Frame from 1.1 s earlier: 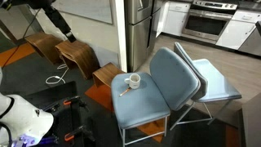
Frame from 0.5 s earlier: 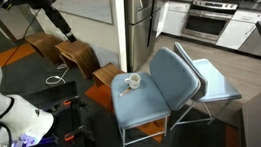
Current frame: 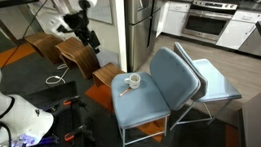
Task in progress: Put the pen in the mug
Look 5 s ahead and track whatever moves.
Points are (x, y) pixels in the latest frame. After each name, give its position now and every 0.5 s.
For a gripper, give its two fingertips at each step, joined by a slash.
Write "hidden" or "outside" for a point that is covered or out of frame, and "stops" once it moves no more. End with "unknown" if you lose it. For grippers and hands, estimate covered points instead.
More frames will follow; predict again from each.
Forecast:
orange pen: (125, 92) (125, 92) (125, 92) (125, 92) (125, 92) (125, 92) (125, 92) (126, 92) (125, 92) (126, 88) (131, 81)
gripper: (98, 52)/(87, 45) (115, 75)/(104, 68) (125, 83)/(116, 76) (130, 88)/(121, 82) (131, 90)/(122, 84) (130, 93)/(122, 88) (129, 92)/(125, 89) (128, 91)/(127, 90) (127, 92)/(126, 91) (129, 87)/(128, 86) (133, 75)/(132, 75)

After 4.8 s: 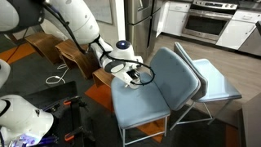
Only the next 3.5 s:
gripper: (133, 79)/(132, 79) (134, 73)/(132, 73) (139, 72)/(137, 71) (139, 70)/(138, 69) (138, 72)/(137, 72) (139, 74)/(135, 73) (138, 72)/(128, 69) (139, 72)/(129, 67)

